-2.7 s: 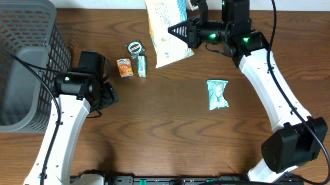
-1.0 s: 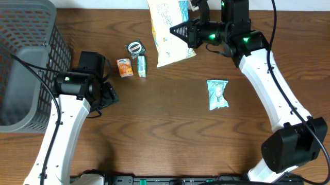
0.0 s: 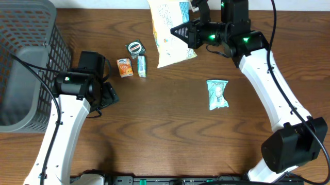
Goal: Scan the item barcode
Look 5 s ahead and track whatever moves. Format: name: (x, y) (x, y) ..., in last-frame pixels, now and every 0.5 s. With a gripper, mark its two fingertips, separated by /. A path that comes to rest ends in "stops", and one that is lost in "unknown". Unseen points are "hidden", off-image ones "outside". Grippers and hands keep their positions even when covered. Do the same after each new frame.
yellow snack bag: (172, 30) (170, 31) (167, 33) (170, 38) (180, 47) (190, 55) (193, 65) (188, 70) (185, 72) (184, 72) (180, 45)
robot's right gripper: (172, 31)/(172, 31) (166, 33)/(166, 33) (167, 33)/(167, 33) (170, 34)/(170, 34) (177, 43)/(177, 43) (191, 59)/(191, 59) (181, 76)/(188, 68) (184, 60)/(199, 55) (184, 64)/(199, 61) (187, 73)/(188, 73) (183, 44)/(183, 44)

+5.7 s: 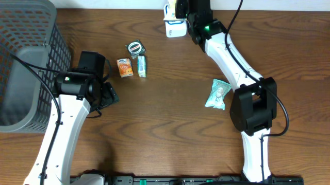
yellow snack bag: (178, 7) (178, 10) (197, 11) (261, 31) (295, 47) (299, 51) stops
robot's right gripper: outside (184, 2)/(184, 2) (196, 3)/(196, 3) (282, 22)/(282, 22) (286, 37)/(314, 41) (239, 41)/(261, 45) (208, 61)/(224, 64) (194, 74)/(214, 74) (195, 85)/(217, 85) (201, 87)/(218, 87) (206, 97)/(219, 97)

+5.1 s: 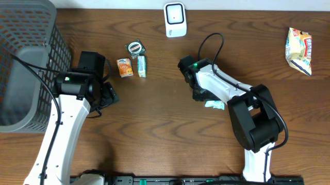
teal wipes packet: (219, 94) (212, 91) (200, 86) (181, 81) (186, 89) (199, 87) (199, 87) (199, 87) (199, 87) (201, 88) (203, 90)
robot's right gripper: (206, 97)/(219, 97) (214, 97)/(214, 97) (194, 87)/(194, 87) (177, 82)/(177, 82) (190, 91)/(193, 93) (202, 84)/(210, 87) (187, 84)/(204, 85) (181, 81)/(199, 78) (186, 88)/(202, 85) (192, 90)/(206, 87) (203, 91)/(203, 91)

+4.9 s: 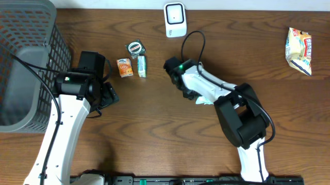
teal wipes packet: (205, 91) (189, 82) (172, 86) (188, 88) (199, 89) (199, 89) (199, 89) (203, 87) (203, 87) (202, 85) (202, 83)
robot's right gripper: (203, 91)/(204, 91) (184, 81)/(185, 81) (169, 86)/(169, 86) (186, 88)/(190, 91) (204, 85)/(213, 89) (201, 87)/(202, 87) (198, 93)/(200, 94) (212, 81)/(220, 82) (196, 97)/(201, 97) (199, 106)/(203, 106) (215, 88)/(222, 89)

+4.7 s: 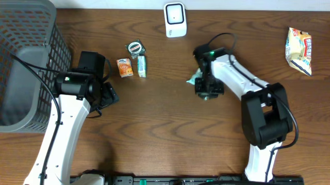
teal wipes packet: (202, 84) (202, 83) (202, 83) (202, 83) (201, 83) (199, 82) (196, 81) (184, 75) (176, 72) stops
robot's right gripper: (204, 97)/(208, 97) (215, 76)/(228, 80) (199, 88)/(213, 90) (197, 81)/(209, 88) (201, 80)/(210, 90) (201, 81)/(204, 85) (198, 84)/(199, 84) (183, 73)/(183, 73) (174, 75)/(175, 75) stops

